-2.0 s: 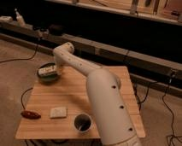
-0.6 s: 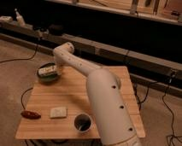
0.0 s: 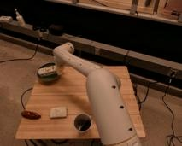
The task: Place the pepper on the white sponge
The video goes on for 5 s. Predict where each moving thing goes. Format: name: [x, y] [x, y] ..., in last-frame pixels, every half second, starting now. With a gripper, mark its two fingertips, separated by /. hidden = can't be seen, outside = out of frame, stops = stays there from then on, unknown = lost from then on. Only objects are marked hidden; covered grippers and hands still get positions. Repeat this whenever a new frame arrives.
robot's right gripper: [58, 60]/[62, 74] [58, 60]/[62, 74] [58, 60]/[62, 74] [58, 60]/[62, 75] [57, 65]/[64, 79] [59, 71]/[68, 83] [59, 73]/[68, 85] [51, 79]/[57, 94] [49, 81]/[54, 97] [40, 89]/[46, 104] [37, 97]/[43, 113]

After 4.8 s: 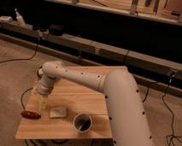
robot's right gripper: [38, 95]/[44, 111] [38, 97]/[43, 113] [33, 104]/[38, 120] [33, 109]/[36, 125] [36, 110]/[38, 126] [34, 112]/[39, 128] [32, 113]/[39, 128] [32, 113]/[40, 127] [34, 114]/[40, 124] stops

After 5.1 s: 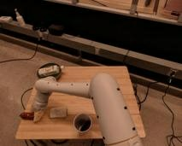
dark red pepper: [30, 116] [28, 118] [29, 120] [31, 117] [35, 112] [46, 105] [54, 103] [53, 107] [52, 109] stops
robot's right gripper: [35, 115]/[39, 123] [37, 118]/[38, 120] [39, 118]/[39, 120] [40, 115]/[41, 117] [44, 111]/[44, 113] [55, 105]/[56, 107] [63, 103]/[63, 105] [63, 106]/[63, 108] [61, 109]/[62, 111] stops

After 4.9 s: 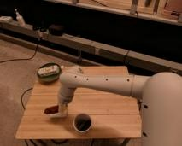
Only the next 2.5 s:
dark red pepper: [54, 109] [53, 110] [54, 110] [54, 111] [54, 111] [57, 113]
robot's right gripper: [62, 109]/[63, 111] [62, 110]/[62, 112] [63, 110]/[63, 112] [63, 110]/[63, 114] [62, 105]/[64, 119] [62, 104]/[64, 120]

